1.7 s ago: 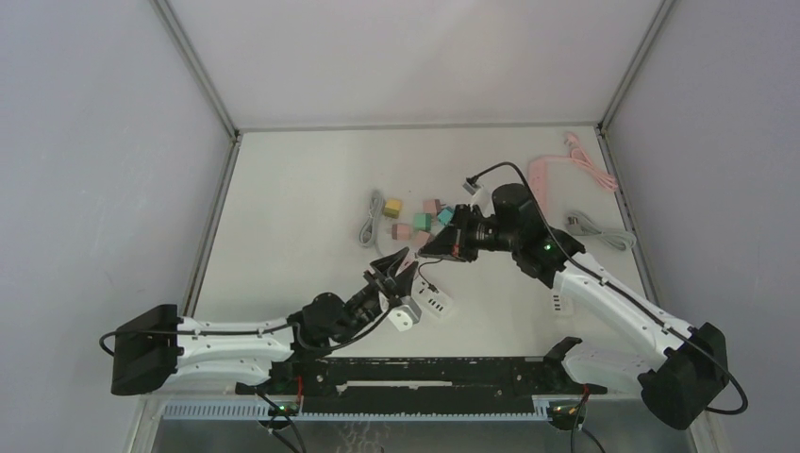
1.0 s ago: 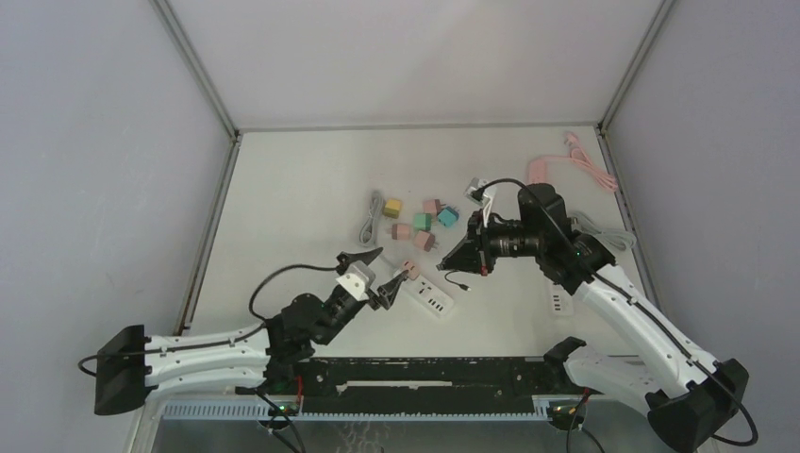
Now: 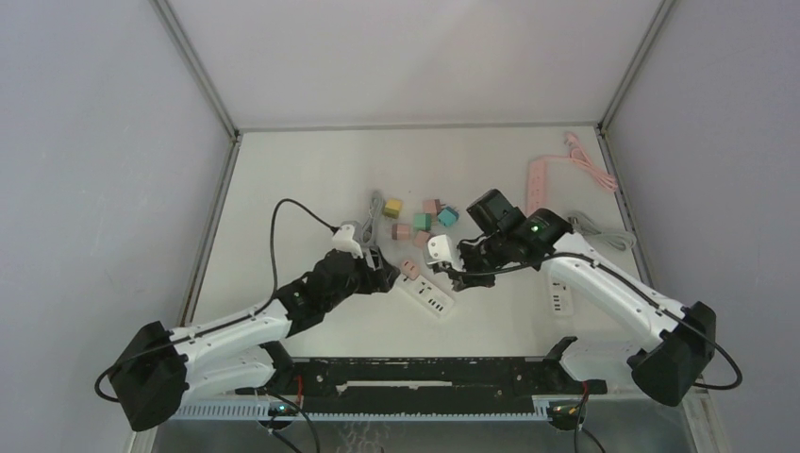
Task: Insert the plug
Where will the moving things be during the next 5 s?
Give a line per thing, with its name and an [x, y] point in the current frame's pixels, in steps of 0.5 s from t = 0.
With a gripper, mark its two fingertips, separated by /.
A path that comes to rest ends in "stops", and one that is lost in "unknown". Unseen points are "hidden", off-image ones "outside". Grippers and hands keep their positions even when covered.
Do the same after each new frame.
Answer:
white power strip with grey cord: [426, 293] [426, 293] [426, 293] [426, 293] [422, 293] [416, 294] stops
robot's left gripper: [374, 269]/[398, 269] [390, 282]/[411, 282] [398, 284]/[429, 280] [401, 286]/[435, 279] [400, 285]/[426, 281] [396, 272]/[417, 280] [392, 268]/[419, 282] [384, 270]/[409, 275] [388, 282]/[404, 281] [396, 287]/[405, 285] [399, 286]/[407, 285]
robot's right gripper: [454, 286]/[454, 286] [459, 286]/[459, 286] [469, 279]/[469, 279] [473, 278]/[473, 278] [471, 278]/[471, 278] [463, 285]/[463, 285] [451, 284]/[451, 284] [440, 287]/[440, 287] [428, 292]/[428, 292] [414, 297]/[414, 297] [414, 307]/[414, 307]

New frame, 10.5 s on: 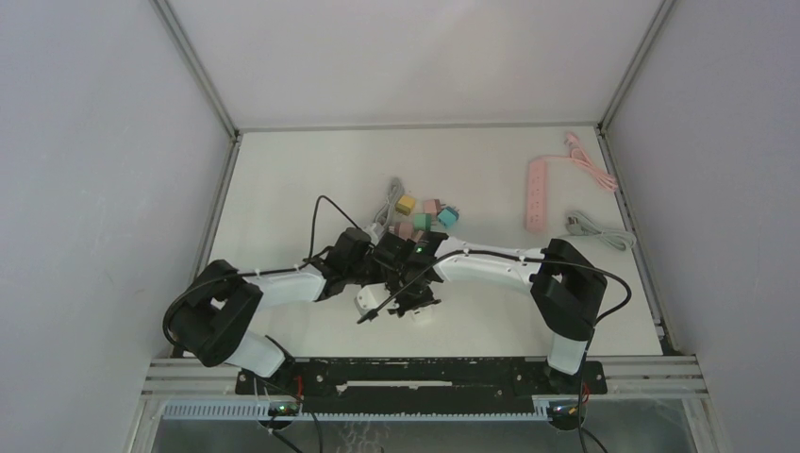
white power strip with grey cord: [412, 294] [411, 293] [410, 293] [410, 293] [410, 293] [410, 293] [410, 293] [410, 293] [410, 293] [408, 292] [387, 285]
short black cable: [426, 304] [424, 304] [421, 304] [421, 304] [421, 304] [421, 304] [421, 304] [421, 304] [421, 304] [419, 303] [393, 293]
robot's left gripper: [399, 287]/[405, 286] [389, 290]/[402, 287] [366, 276]/[387, 271] [359, 268]/[383, 262] [376, 273]/[393, 268] [387, 282]/[396, 279] [390, 281]/[399, 277] [371, 290]/[396, 283] [385, 281]/[417, 274] [392, 286]/[418, 281] [369, 277]/[388, 273]
robot's right gripper: [412, 308]/[412, 308] [413, 311]/[407, 299] [403, 288]/[405, 271] [406, 256]/[417, 251] [401, 257]/[409, 256] [403, 260]/[408, 259] [402, 261]/[407, 260] [409, 247]/[438, 239] [464, 246]/[496, 244] [479, 248]/[511, 248] [478, 248]/[510, 248]

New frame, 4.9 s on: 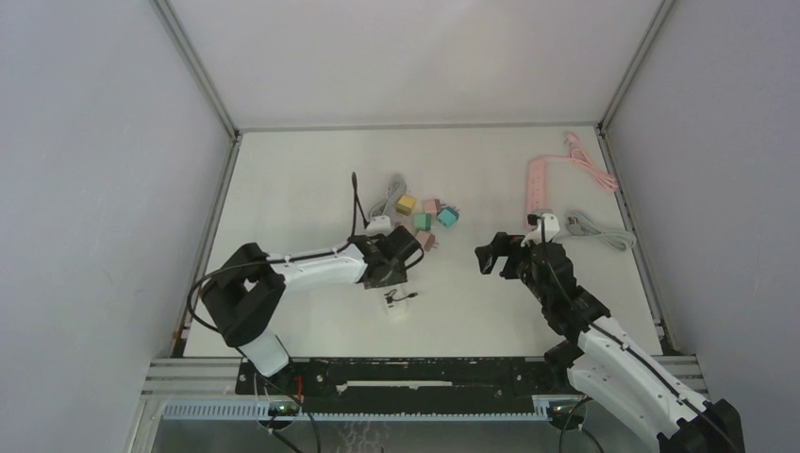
white power strip with grey cord: [394, 289] [336, 258] [318, 249] [307, 244] stops
white power strip with grey cord: hidden hidden hidden [559, 285] [559, 285] [559, 285] [559, 285] [554, 285] [529, 279] [486, 296] [440, 306]
short black cable: [400, 297] [343, 267] [325, 257] [313, 249] stops
robot's left gripper: [377, 280]/[396, 276] [321, 256]/[339, 252] [291, 236]/[309, 230] [275, 231]/[302, 217] [231, 222]/[265, 198] [224, 243]/[264, 226] [220, 254]/[258, 237] stops
robot's right gripper: [478, 248]/[510, 248] [480, 248]/[511, 247] [479, 250]/[510, 249] [484, 229]/[514, 233] [502, 231]/[534, 239] [538, 239]/[571, 257] [552, 256]/[581, 280] [537, 268]/[564, 287] [519, 275]/[537, 283] [492, 290]/[512, 292] [425, 310]/[444, 302]

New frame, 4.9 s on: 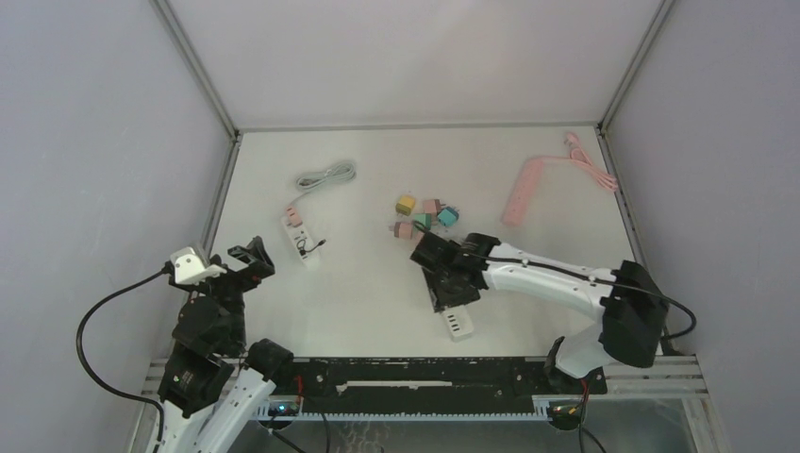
white power strip with grey cord: [451, 309] [390, 295] [403, 307] [421, 310] [422, 304] stops
teal plug adapter: [448, 216] [448, 216] [448, 216] [448, 216] [448, 216] hidden hidden [448, 219] [452, 228] [440, 243] [422, 259]
robot's left gripper: [219, 253]/[257, 236] [214, 255]/[252, 236] [214, 255]/[251, 236] [216, 253]/[254, 234] [224, 249]/[262, 232] [234, 246]/[272, 231] [236, 245]/[275, 231] [241, 243]/[280, 231] [252, 241]/[291, 232] [298, 247]/[331, 242] [330, 253]/[356, 245]
robot's right gripper: [440, 309]/[460, 303] [372, 297]/[387, 281] [394, 314]/[405, 296] [419, 314]/[426, 295] [420, 305]/[431, 282] [431, 241]/[454, 224] [443, 217]/[467, 207] [439, 221]/[458, 211] [444, 228]/[459, 220] [432, 247]/[446, 236] [414, 267]/[427, 252]

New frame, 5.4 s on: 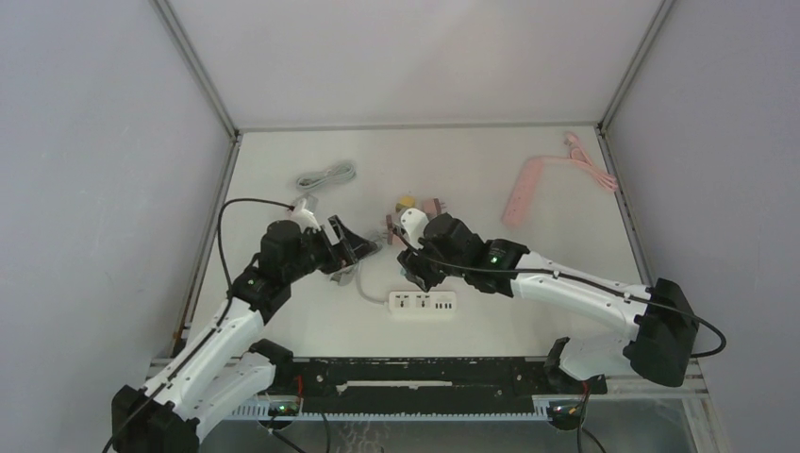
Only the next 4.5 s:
teal plug adapter: [409, 270] [401, 267] [398, 268] [395, 263] [389, 258] [384, 258] [384, 260] hidden hidden hidden
robot's left gripper: [355, 254]/[375, 246] [383, 258]/[399, 251] [396, 261]/[405, 257] [398, 255]/[401, 252] [379, 253]/[382, 248] [381, 254]/[383, 248] [383, 255]/[385, 249] [385, 263]/[388, 253] [361, 269]/[371, 256] [368, 284]/[382, 276]
robot's right gripper: [409, 275]/[421, 259] [401, 271]/[415, 256] [396, 273]/[409, 257] [394, 274]/[410, 252] [392, 285]/[405, 247] [389, 275]/[393, 247] [387, 262]/[389, 248] [394, 266]/[395, 256] [409, 270]/[410, 260] [413, 282]/[414, 272]

